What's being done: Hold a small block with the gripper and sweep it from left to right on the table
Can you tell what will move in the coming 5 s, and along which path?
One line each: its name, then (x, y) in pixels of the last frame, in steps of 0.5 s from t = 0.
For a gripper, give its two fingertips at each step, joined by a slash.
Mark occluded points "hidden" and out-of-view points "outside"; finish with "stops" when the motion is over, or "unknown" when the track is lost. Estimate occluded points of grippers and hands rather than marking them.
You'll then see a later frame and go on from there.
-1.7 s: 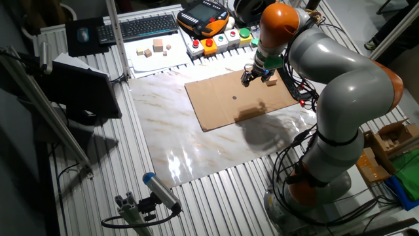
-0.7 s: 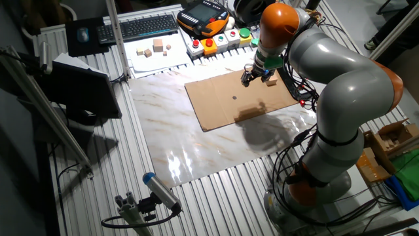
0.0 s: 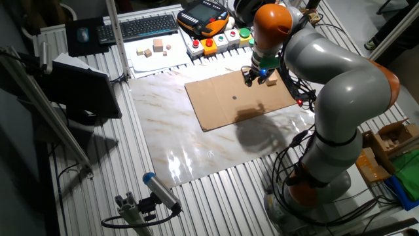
gripper: (247, 85)/(260, 82) (252, 84)/(255, 84) (255, 84)/(255, 84) (258, 83)/(258, 83) (260, 84)/(260, 84) (263, 85)/(263, 85) (266, 83)/(266, 83) (269, 82)/(269, 82) stops

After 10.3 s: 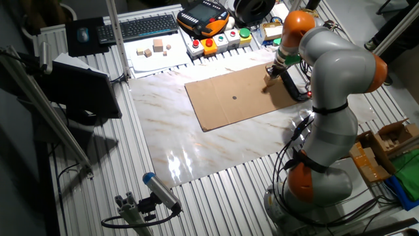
gripper: (273, 77)/(273, 77) (272, 77)/(272, 77) (272, 77)/(272, 76) (268, 77)/(275, 75) (265, 77)/(279, 73) stops

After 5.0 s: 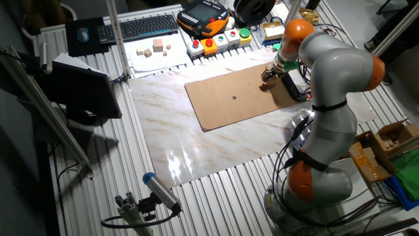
gripper: (264, 80)/(278, 77) (264, 81)/(277, 77) (265, 81)/(275, 78) (266, 81)/(274, 78) (265, 81)/(274, 78) (265, 81)/(274, 78) (265, 81)/(273, 78) (264, 81)/(272, 78) stops

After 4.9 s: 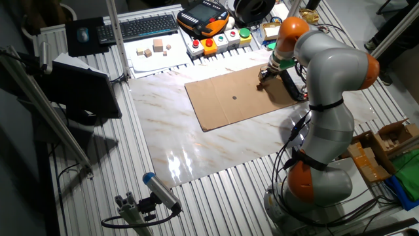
small wooden block: (265, 81) (264, 82) (263, 82) (261, 82) (260, 82) (260, 83) (259, 83) (257, 83) stops
gripper: (261, 81)/(270, 78) (260, 81)/(268, 78) (259, 82)/(267, 79) (258, 82)/(266, 79) (257, 82)/(265, 79) (256, 82)/(264, 79) (254, 82)/(263, 80) (253, 82)/(262, 80) stops

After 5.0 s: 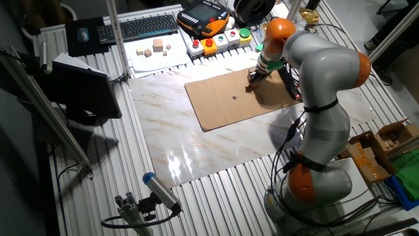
small wooden block: (255, 84) (253, 84) (252, 84) (251, 84) (250, 84) (249, 84) (248, 85) (248, 85) (247, 85) stops
gripper: (251, 83)/(259, 80) (250, 83)/(258, 80) (248, 83)/(256, 81) (247, 83)/(256, 81) (246, 83)/(255, 81) (245, 83)/(254, 81) (245, 83)/(253, 81) (244, 84)/(253, 81) (243, 84)/(252, 82) stops

